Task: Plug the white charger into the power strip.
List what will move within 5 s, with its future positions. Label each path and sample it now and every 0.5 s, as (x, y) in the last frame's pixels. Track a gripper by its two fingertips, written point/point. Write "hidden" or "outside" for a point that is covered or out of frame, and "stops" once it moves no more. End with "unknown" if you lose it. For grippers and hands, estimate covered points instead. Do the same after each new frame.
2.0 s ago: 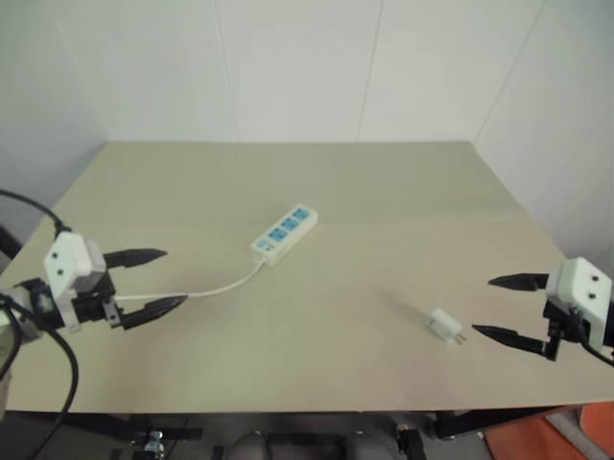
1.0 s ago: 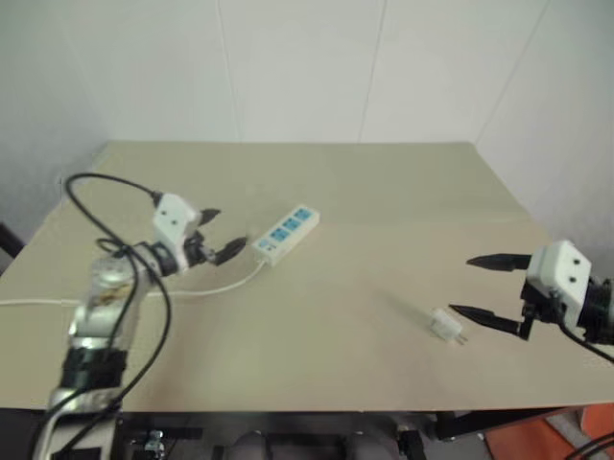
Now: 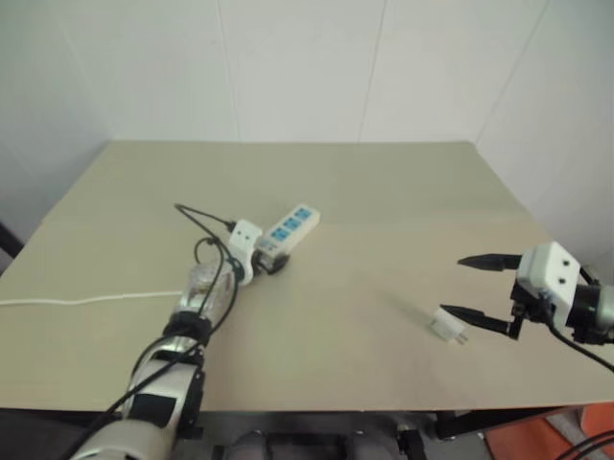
white power strip with blue sockets: (287, 234) (295, 236) (308, 257) (321, 314) (332, 324) (333, 327) (337, 325) (338, 323) (335, 321) (335, 323) (335, 327)
left gripper: (262, 241)/(290, 255) (268, 243)/(295, 257) (277, 254)/(300, 276) (288, 295)/(295, 332) (298, 303)/(305, 341) (300, 306)/(306, 345) (304, 305)/(311, 343) (305, 304)/(312, 342) (303, 304)/(311, 342) (302, 305)/(310, 344) (301, 308)/(309, 347)
right gripper: (457, 262)/(439, 305) (454, 263)/(437, 307) (454, 264)/(436, 308) (455, 264)/(436, 309) (460, 248)/(433, 283) (454, 247)/(424, 268) (451, 283)/(421, 302) (451, 302)/(422, 321) (451, 308)/(424, 328) (449, 311)/(421, 332) (446, 311)/(419, 333)

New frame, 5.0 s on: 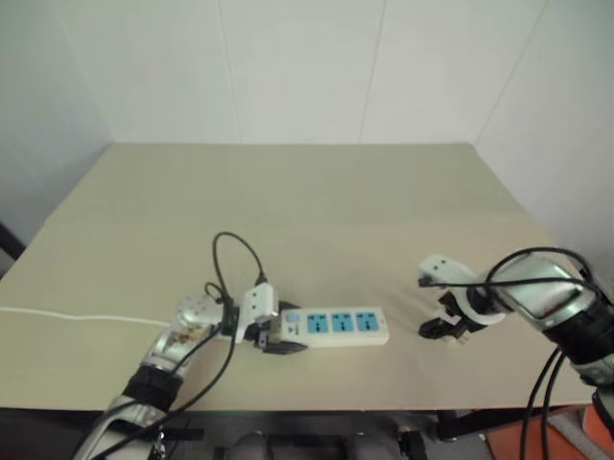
white charger: (446, 326) (443, 329) (444, 333) (385, 266) (335, 265) (315, 293) (308, 305) stops
right gripper: (446, 311)/(419, 333) (431, 315)/(415, 330) (431, 315)/(415, 330) (368, 246)/(359, 254) (323, 242)/(316, 250) (302, 275)/(296, 287) (296, 287)/(291, 302) (295, 287)/(289, 301) (300, 290)/(296, 304) (300, 292)/(296, 306) (297, 293)/(293, 309)

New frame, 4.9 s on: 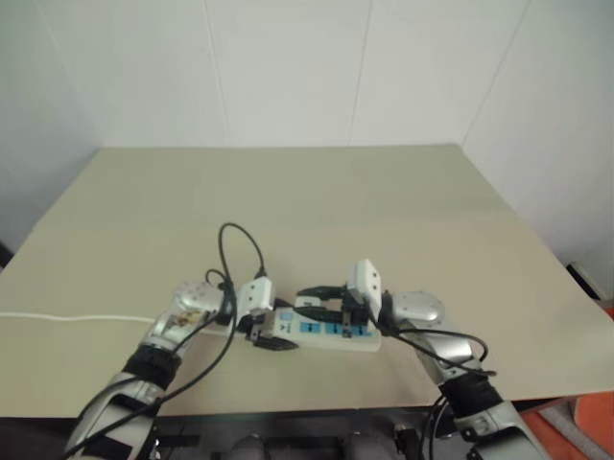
left gripper: (295, 307)/(299, 346) (296, 307)/(300, 346) (295, 307)/(299, 346) (292, 308)/(296, 347) (291, 308)/(296, 347) (291, 310)/(296, 349) (293, 309)/(297, 348) (295, 307)/(299, 348) (270, 299)/(272, 342) (224, 287)/(227, 331) (219, 284)/(223, 329)
right gripper: (296, 293)/(293, 309) (297, 293)/(294, 309) (296, 294)/(293, 310) (294, 294)/(290, 309) (294, 295)/(290, 309) (299, 295)/(296, 312) (319, 292)/(315, 317) (339, 289)/(333, 321) (387, 285)/(378, 321) (443, 291)/(429, 329) (460, 296)/(443, 333)

